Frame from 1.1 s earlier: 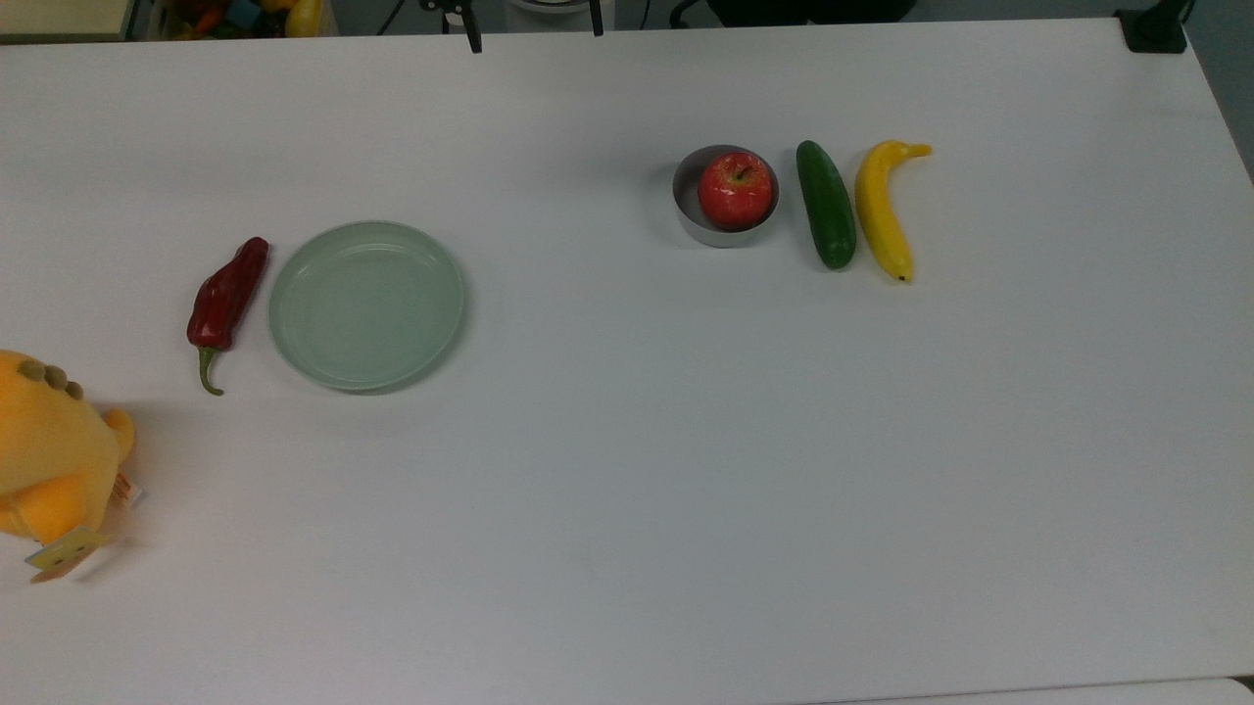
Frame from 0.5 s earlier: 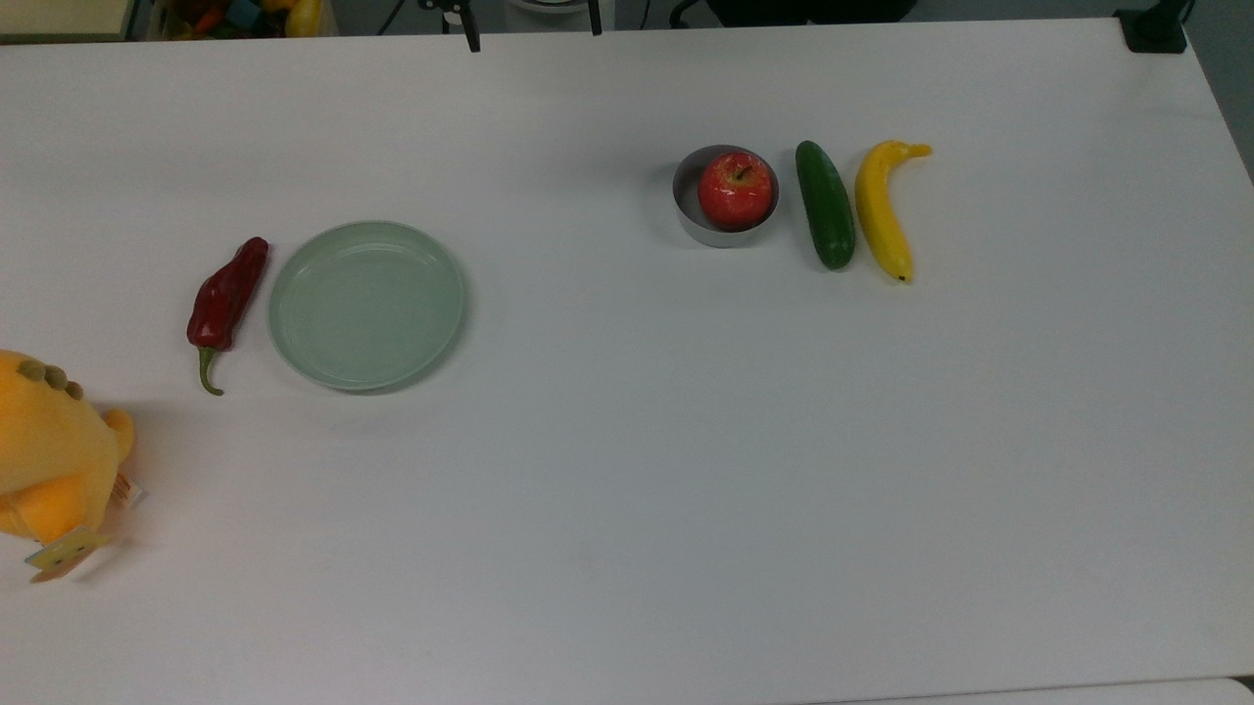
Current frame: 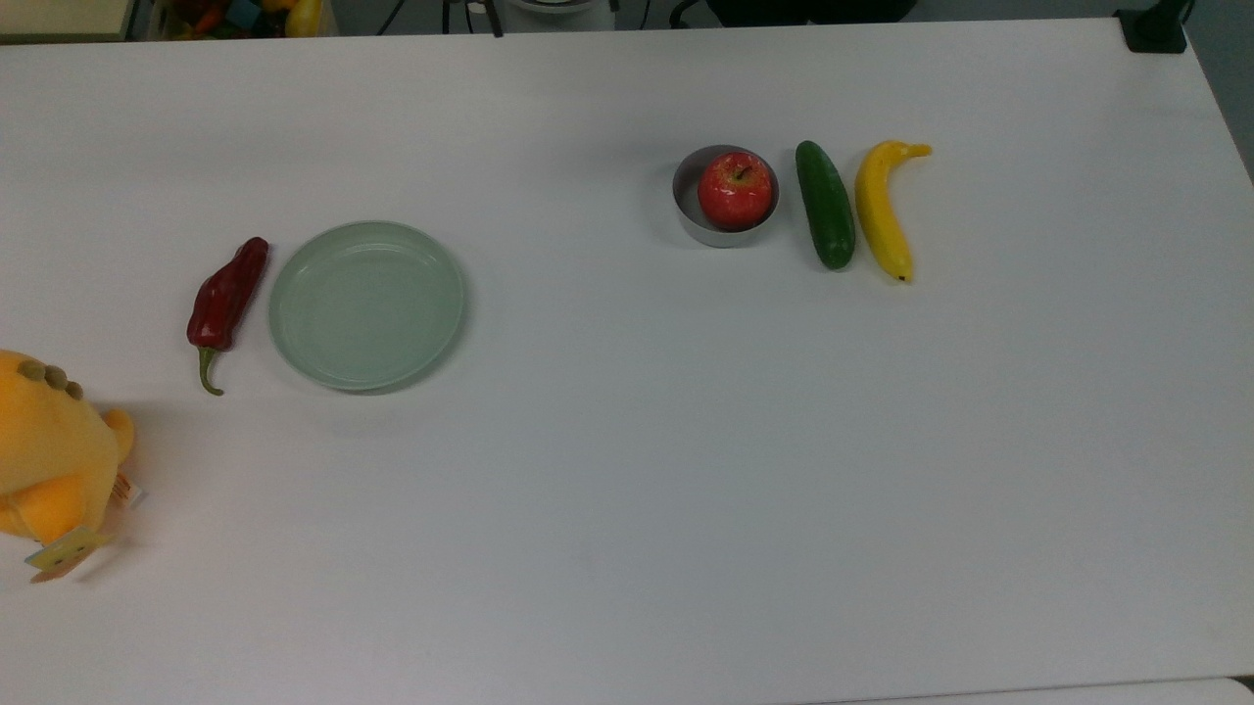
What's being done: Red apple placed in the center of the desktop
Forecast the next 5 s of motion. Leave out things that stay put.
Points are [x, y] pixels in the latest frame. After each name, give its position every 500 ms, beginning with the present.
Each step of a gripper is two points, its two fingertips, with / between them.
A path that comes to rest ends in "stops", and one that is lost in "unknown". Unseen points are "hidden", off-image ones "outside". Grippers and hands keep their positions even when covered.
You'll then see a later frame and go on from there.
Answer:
red apple: [735, 190] [735, 190] [735, 190] [735, 190] [735, 190] [735, 190] [735, 190] [735, 189] [731, 170] [693, 108] [587, 84]
gripper: [501, 32]/[606, 8] [621, 41]/[713, 4] [654, 62]/[735, 23] [674, 112]/[746, 75] [687, 163]/[756, 128] [702, 181]/[770, 146] [705, 194]/[769, 159] [709, 198]/[759, 169] [709, 181]/[761, 151] [660, 110]/[726, 82] [533, 70]/[612, 48]

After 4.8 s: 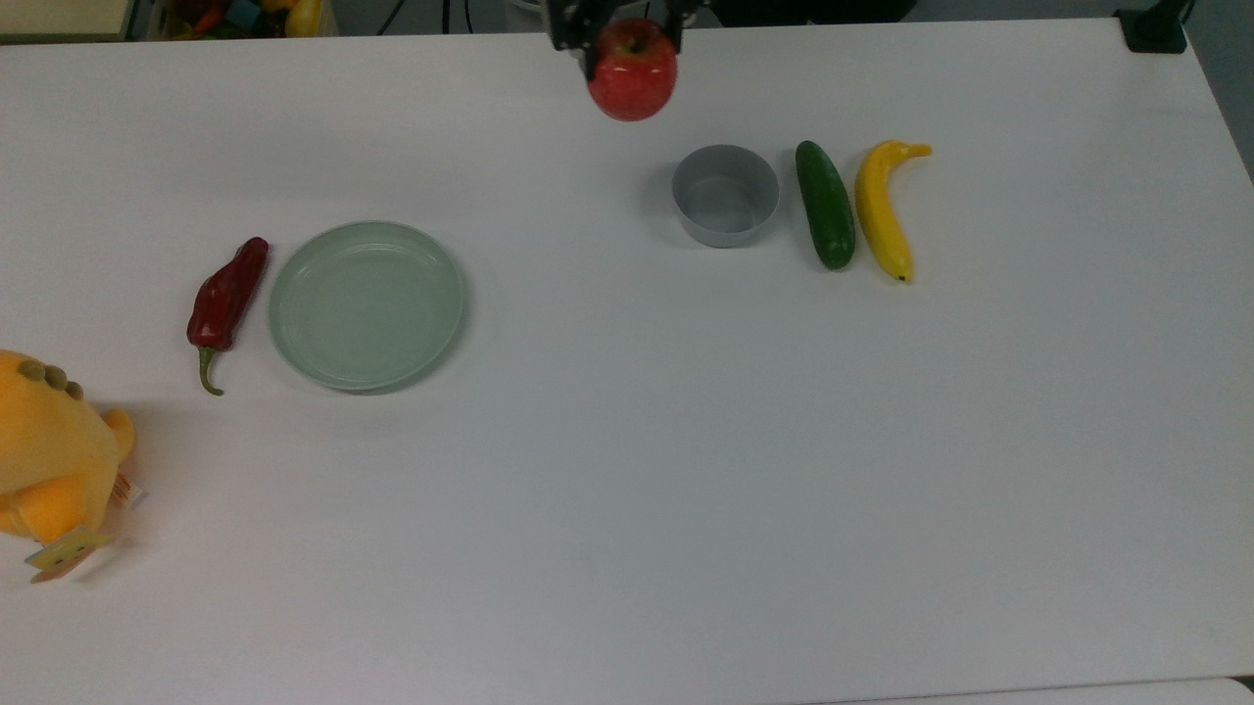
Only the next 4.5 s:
red apple: [631, 70] [528, 101] [518, 216] [534, 267] [548, 308] stops
gripper: [587, 72]/[663, 49] [483, 99]/[561, 77] [481, 227]/[553, 205] [491, 292]/[557, 270] [517, 312]/[582, 290] [502, 290]/[590, 266] [442, 130]/[544, 107] outside outside [493, 45]/[601, 39]

